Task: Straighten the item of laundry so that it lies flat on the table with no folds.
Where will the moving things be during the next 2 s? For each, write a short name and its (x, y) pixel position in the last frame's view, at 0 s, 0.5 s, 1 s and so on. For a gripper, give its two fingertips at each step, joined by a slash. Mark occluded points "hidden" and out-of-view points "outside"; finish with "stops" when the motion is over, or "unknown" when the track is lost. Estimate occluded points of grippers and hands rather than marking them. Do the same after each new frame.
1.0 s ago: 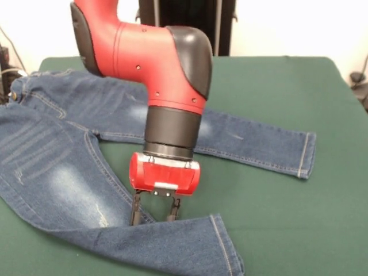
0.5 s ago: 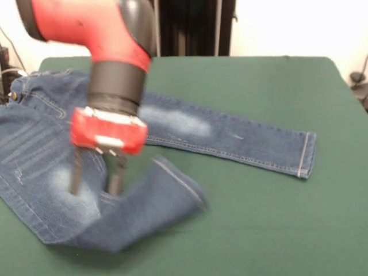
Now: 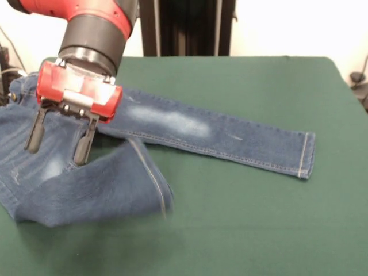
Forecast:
blue denim jeans: (105, 147) (110, 162) stops
gripper: (77, 159)/(41, 150) (79, 146)/(41, 135) (85, 148)/(47, 137) (108, 176)/(76, 171) (128, 178)/(101, 178)

